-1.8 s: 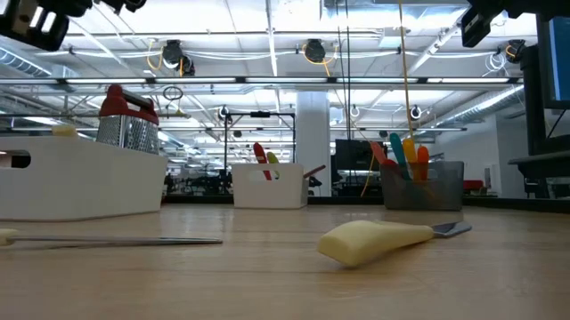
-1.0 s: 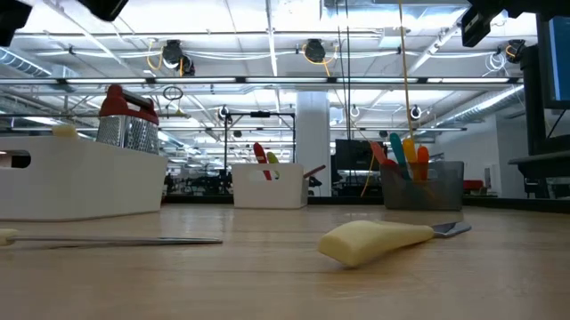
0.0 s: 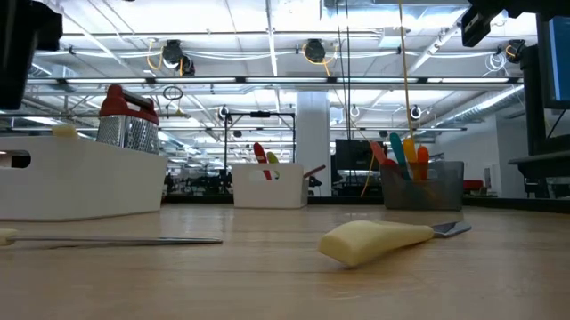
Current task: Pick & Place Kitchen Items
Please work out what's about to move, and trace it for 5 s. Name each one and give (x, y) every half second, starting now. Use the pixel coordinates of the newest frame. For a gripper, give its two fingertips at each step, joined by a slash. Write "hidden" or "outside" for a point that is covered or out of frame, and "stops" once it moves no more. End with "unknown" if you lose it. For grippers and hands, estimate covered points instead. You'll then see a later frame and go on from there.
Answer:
cream-handled table knife: (76, 239) (76, 239) (76, 239) (76, 239) (76, 239) (80, 228) (138, 117) (256, 4) (98, 31) (49, 60) (55, 93)
robot's left gripper: (1, 110)/outside (4, 118)/outside outside outside outside outside (127, 126)/(128, 119) outside (109, 35)/(113, 32) (43, 57)/(49, 56) (51, 96)/(56, 96)

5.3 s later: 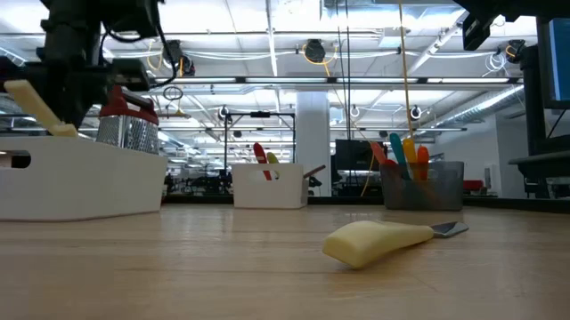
cream-handled table knife: (58, 128) (66, 146) (75, 160) stops
robot's left gripper: (56, 136)/(61, 136) (66, 163)/(74, 163) (47, 159)/(87, 154) (142, 106)/(169, 87) (244, 12)/outside (274, 28)/outside (296, 70)/(324, 28) (322, 116)/(362, 82) (366, 140)/(419, 101) (406, 165)/(468, 120) (416, 158)/(472, 117)
robot's right gripper: outside outside outside (442, 4)/(442, 4) (442, 4)/(442, 5) (442, 8)/(442, 9) (442, 13)/(442, 13) (445, 39)/(444, 40) (445, 40)/(445, 41) (446, 46)/(446, 46) (447, 49)/(446, 49)

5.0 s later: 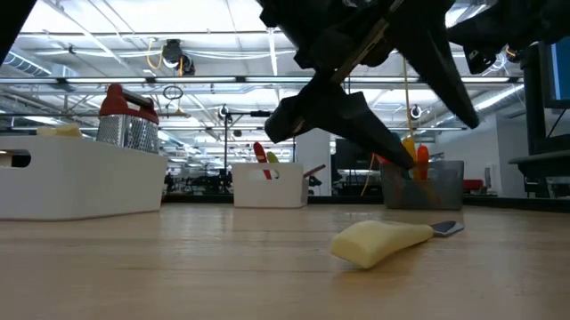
cream-handled table knife: (394, 240) (395, 241) (394, 241) (380, 237) (378, 231) (389, 228) (394, 228) (395, 228) (396, 228) (396, 228) (384, 228)
robot's left gripper: (416, 158)/(472, 117) (396, 207)/(451, 182) (340, 265)/(391, 258) (336, 252)/(387, 245) (382, 154)/(435, 133) (365, 198)/(405, 194) (378, 188)/(410, 187) (381, 191)/(404, 193) (371, 203)/(392, 208) (330, 247)/(345, 259) (351, 256)/(356, 257)
robot's right gripper: (447, 49)/(446, 49) (447, 50)/(446, 51) (445, 57)/(445, 57) (444, 57)/(444, 58) (445, 59)/(445, 59) (446, 64)/(445, 65) (448, 72)/(447, 72) stops

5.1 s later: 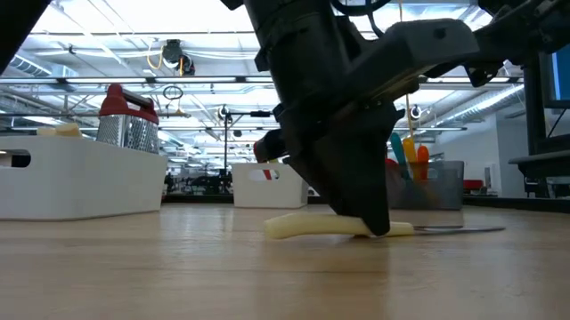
cream-handled table knife: (381, 228) (376, 226) (378, 195) (328, 142) (244, 74) (160, 5) (98, 39) (51, 78) (60, 126) (58, 148) (61, 160)
robot's left gripper: (351, 258)/(358, 259) (376, 233)/(384, 232) (386, 221)/(394, 220) (334, 119)/(341, 116) (207, 5)/(212, 2) outside (31, 46)/(39, 47) (34, 77)/(41, 79) (48, 128)/(54, 130) (42, 147)/(55, 149) (28, 141)/(61, 147)

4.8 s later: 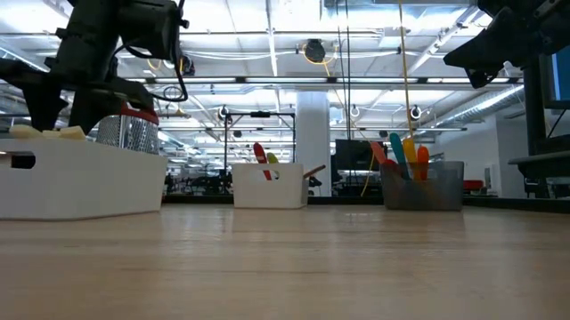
robot's left gripper: (31, 144)/(59, 150) (69, 111)/(100, 110) (66, 66)/(94, 55) (126, 12)/outside outside outside outside outside outside outside outside
robot's right gripper: (448, 74)/(448, 74) (448, 74)/(448, 74) (457, 95)/(457, 95) (457, 94)/(456, 95) (457, 94)/(456, 95) (457, 94)/(456, 95) (457, 94)/(457, 95) (457, 95)/(457, 95) (457, 94)/(456, 95) (432, 69)/(432, 69) (460, 77)/(460, 78)

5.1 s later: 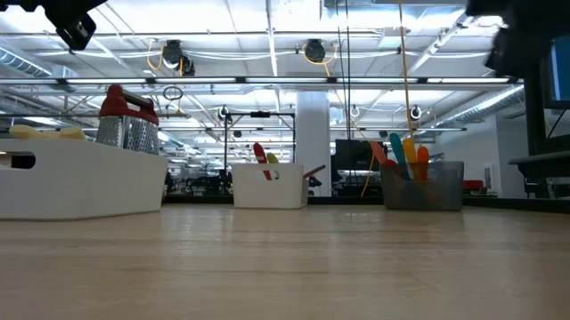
robot's right gripper: (492, 88)/(491, 88) outside outside outside outside outside outside outside outside outside (568, 266)/(568, 266)

